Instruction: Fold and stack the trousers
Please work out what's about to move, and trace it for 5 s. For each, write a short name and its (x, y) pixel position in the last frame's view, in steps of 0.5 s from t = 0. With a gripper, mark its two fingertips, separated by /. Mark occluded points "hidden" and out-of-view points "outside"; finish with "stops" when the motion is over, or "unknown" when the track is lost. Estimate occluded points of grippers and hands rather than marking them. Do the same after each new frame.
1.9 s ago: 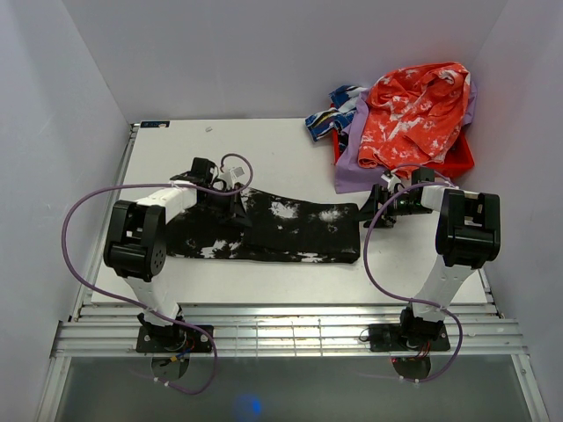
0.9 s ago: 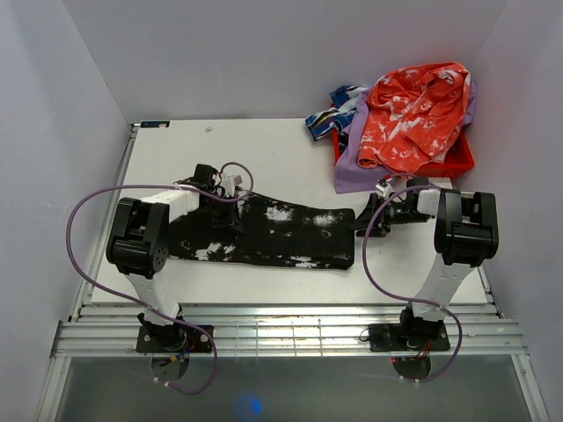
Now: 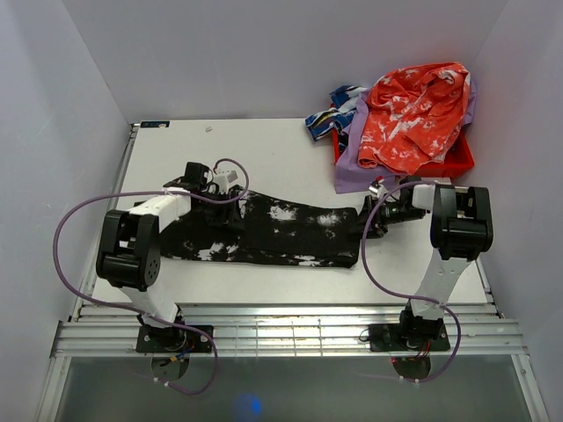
black and white tie-dye trousers: (244, 229) (244, 229) (247, 228) (251, 228) (264, 227) (290, 223) (283, 219) (264, 219) (254, 220) (250, 219) (242, 218)
robot's left gripper: (235, 228)/(246, 228) (235, 223)/(247, 224) (219, 216)/(232, 215) (173, 201)/(185, 195) (139, 227)/(155, 220) (159, 232)/(171, 227) (185, 231)/(188, 229) (192, 229)/(192, 229) stops
robot's right gripper: (347, 232)/(354, 237) (346, 251)/(351, 259) (351, 249)/(360, 258) (354, 233)/(359, 239) (369, 229)/(369, 229) (394, 218)/(394, 218) (369, 191)/(369, 191) (306, 184)/(306, 185) (255, 192)/(256, 192) (226, 202)/(226, 202) (207, 199)/(207, 199)

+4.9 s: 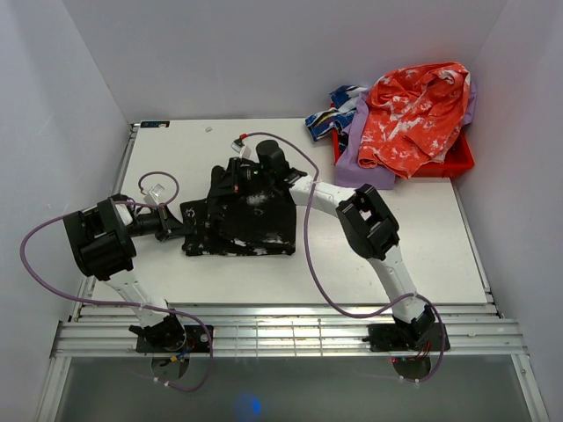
black and white tie-dye trousers: (243, 218) (239, 220) (238, 220) (237, 220) (237, 221) (236, 221) (236, 222) (234, 220) (231, 217) (229, 214) (205, 184)
robot's left gripper: (193, 230)/(193, 230) (193, 230)/(193, 230) (194, 231)/(194, 231) (194, 230)/(194, 230) (168, 224)/(179, 217) (177, 198)/(186, 198) (196, 227)/(203, 221) (158, 196)/(172, 191) (206, 201)/(232, 201) (210, 229)/(232, 223) (181, 193)/(203, 192)
robot's right gripper: (209, 196)/(209, 196) (198, 209)/(199, 209) (193, 213)/(193, 213) (189, 212)/(190, 212) (184, 213)/(193, 216) (241, 175)/(247, 169) (267, 236)/(273, 235) (251, 227)/(257, 225) (319, 155)/(331, 148) (338, 177)/(354, 172) (339, 178)/(354, 172)

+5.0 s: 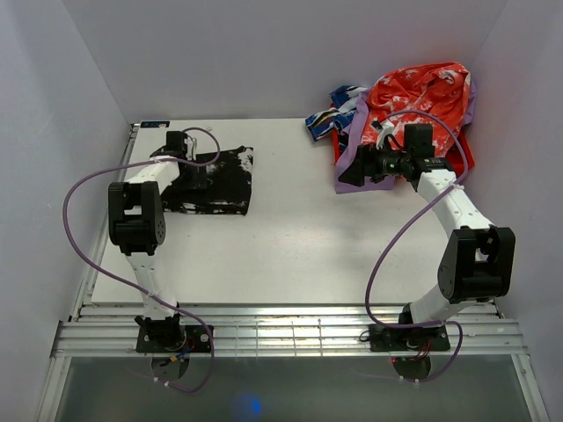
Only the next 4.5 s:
black and white tie-dye trousers: (203, 182) (199, 180) (198, 178) (181, 164) (165, 150) (165, 148) (165, 146) stops
robot's left gripper: (181, 191)/(203, 191) (191, 180)/(213, 180) (227, 209)/(248, 208) (212, 189)/(230, 188) (202, 167)/(219, 169) (187, 186)/(205, 189) (153, 182)/(172, 182) (148, 171)/(169, 171) (148, 168)/(172, 166) (173, 200)/(198, 205)
robot's right gripper: (339, 178)/(354, 172) (342, 174)/(358, 168) (344, 176)/(361, 170) (347, 176)/(363, 171) (346, 180)/(362, 174) (346, 180)/(362, 174) (346, 180)/(363, 174) (346, 180)/(363, 174) (392, 171)/(418, 165) (389, 223)/(414, 214)

